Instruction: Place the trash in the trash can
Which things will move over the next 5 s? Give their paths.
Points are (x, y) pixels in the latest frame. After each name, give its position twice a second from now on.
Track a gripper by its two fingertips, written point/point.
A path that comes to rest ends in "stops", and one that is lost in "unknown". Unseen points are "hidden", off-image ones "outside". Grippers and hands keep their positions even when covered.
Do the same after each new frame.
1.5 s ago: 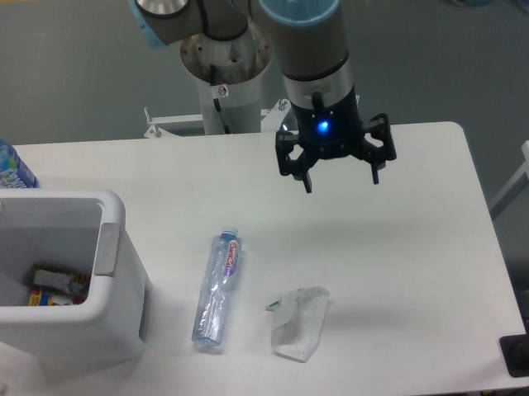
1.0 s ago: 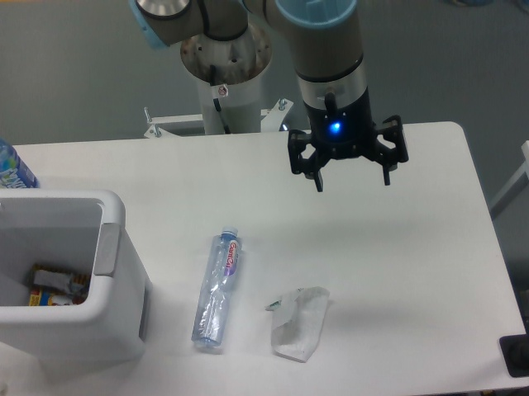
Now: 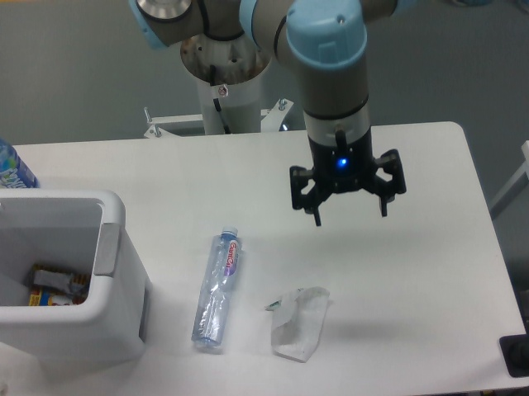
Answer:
clear plastic wrapper: (299, 323) (299, 323) (299, 323) (299, 323) (300, 321) (301, 320) (307, 318) (324, 338) (335, 341) (328, 327) (212, 292)
gripper: (379, 212)/(319, 220) (350, 253)/(294, 257) (334, 281)/(283, 276) (315, 303)/(267, 296) (313, 313)/(266, 306) (303, 318)/(275, 314) (289, 318)/(289, 318) (293, 320)/(293, 320) (328, 349)/(328, 349) (309, 316)/(309, 316) (189, 276)/(189, 276)

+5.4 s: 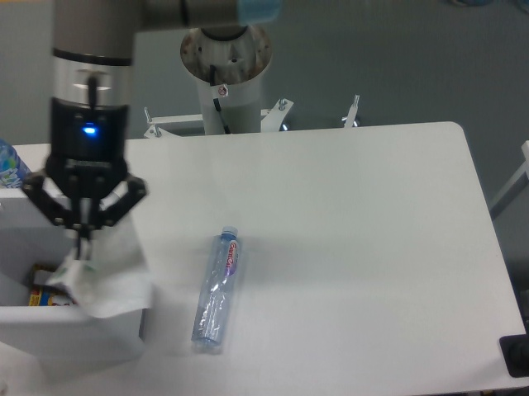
clear plastic wrapper: (106, 273) (79, 275) (64, 276) stops
gripper: (78, 254)/(78, 254) (15, 247)/(1, 246) (26, 235)/outside (141, 232)/(66, 233) (274, 245)/(213, 260) (316, 263)/(259, 275) (296, 291)/(244, 289) (279, 305)/(228, 303) (247, 322)/(198, 317) (230, 328)/(183, 323) (233, 334)/(187, 329)

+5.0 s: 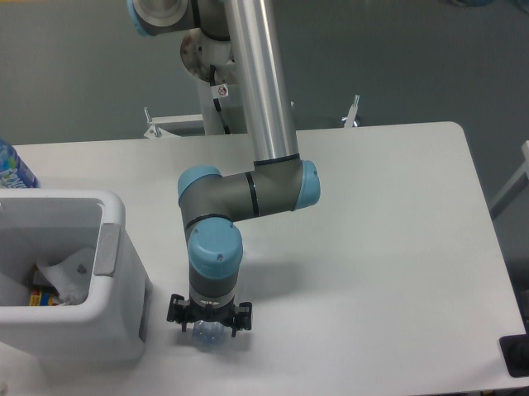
clear plastic bottle: (217, 290) (219, 290) (221, 289) (225, 289) (228, 289) (248, 298) (267, 307) (276, 309) (244, 288) (200, 266) (65, 241)
gripper: (233, 334)/(187, 329) (228, 334)/(193, 330) (228, 332)/(196, 329) (229, 331)/(197, 327) (239, 330)/(206, 328) (255, 328)/(222, 327) (293, 332)/(255, 336) (316, 346)/(272, 356) (314, 334)/(264, 345) (234, 288)/(174, 296) (72, 260)/(8, 257)

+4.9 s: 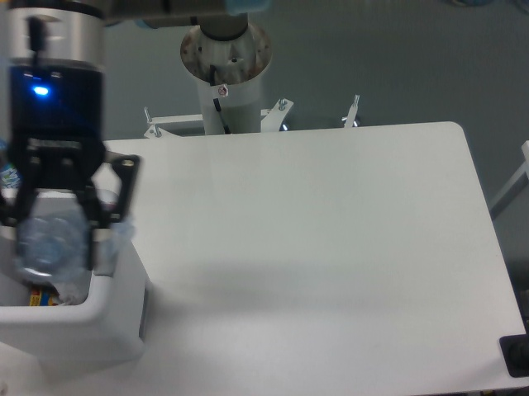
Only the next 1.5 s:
clear plastic bottle: (69, 240) (35, 245) (46, 274) (49, 289)
gripper: (86, 261)/(21, 260) outside (21, 281)/outside (243, 264)/(163, 281)

